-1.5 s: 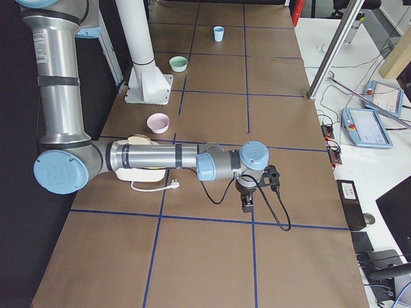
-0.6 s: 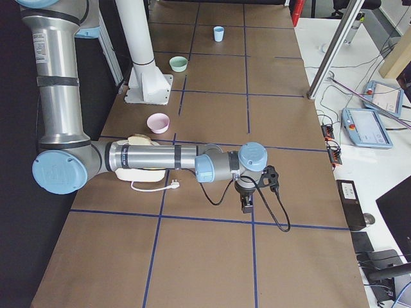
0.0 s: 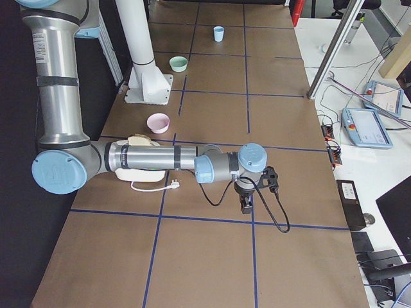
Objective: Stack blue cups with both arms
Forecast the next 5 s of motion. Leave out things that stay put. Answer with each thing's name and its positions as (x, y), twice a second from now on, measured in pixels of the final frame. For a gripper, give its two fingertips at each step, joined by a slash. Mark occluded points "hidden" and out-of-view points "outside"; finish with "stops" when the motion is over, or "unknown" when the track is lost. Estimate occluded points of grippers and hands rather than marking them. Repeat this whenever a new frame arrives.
light blue cup: (218, 34) (218, 34) (218, 34) (218, 34) (218, 34) (222, 40) (227, 48) (229, 57) (224, 70) (219, 84) (218, 87)
robot's left gripper: outside outside/(227, 1) (225, 13)/(225, 17) (221, 21)/(220, 26) (218, 25)/(217, 30) (215, 28)/(215, 33) (219, 34)/(219, 35) (228, 54)/(228, 55) (221, 78)/(221, 78) (217, 84)/(217, 84) (218, 84)/(218, 84)

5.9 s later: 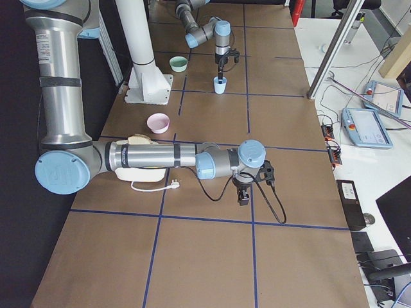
light blue cup: hidden hidden hidden (207, 169) (207, 168) (207, 167) (220, 131) (230, 102) (228, 92) (225, 82) (223, 73)
robot's left gripper: (220, 78)/(219, 83) (224, 67)/(223, 73) (224, 66)/(224, 72) (225, 65)/(224, 72) (225, 65)/(224, 72) (226, 64)/(226, 70) (232, 53)/(232, 58) (235, 45)/(236, 49) stops
robot's right gripper: (235, 180)/(240, 200) (222, 163)/(224, 182) (213, 158)/(214, 176) (209, 164)/(210, 181) (206, 168)/(206, 184) (208, 169)/(208, 173) (217, 143)/(217, 143) (230, 104)/(230, 105) (226, 86)/(226, 86) (226, 79)/(226, 80) (223, 78)/(223, 78)

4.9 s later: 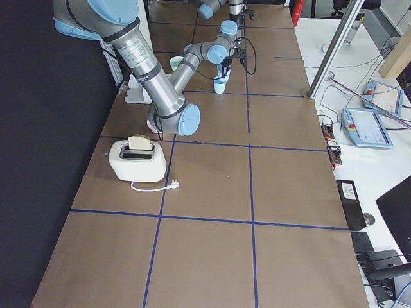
light blue cup: (223, 73) (222, 74) (220, 74) (220, 75) (221, 77) (220, 80) stops
robot's left gripper: (236, 43)/(238, 48) (236, 43)/(238, 48) (236, 43)/(238, 48) (236, 43)/(238, 48) (236, 43)/(237, 48) (236, 42)/(237, 47) (240, 29)/(238, 36) (246, 3)/(242, 8) outside outside outside
robot's right gripper: (223, 78)/(223, 78) (220, 78)/(220, 78) (219, 78)/(219, 78) (220, 79)/(220, 79) (220, 80)/(220, 80) (221, 76)/(221, 85) (232, 96)/(234, 110) (241, 140)/(246, 157) (241, 186)/(248, 208) (240, 192)/(247, 215) (237, 195)/(242, 217)

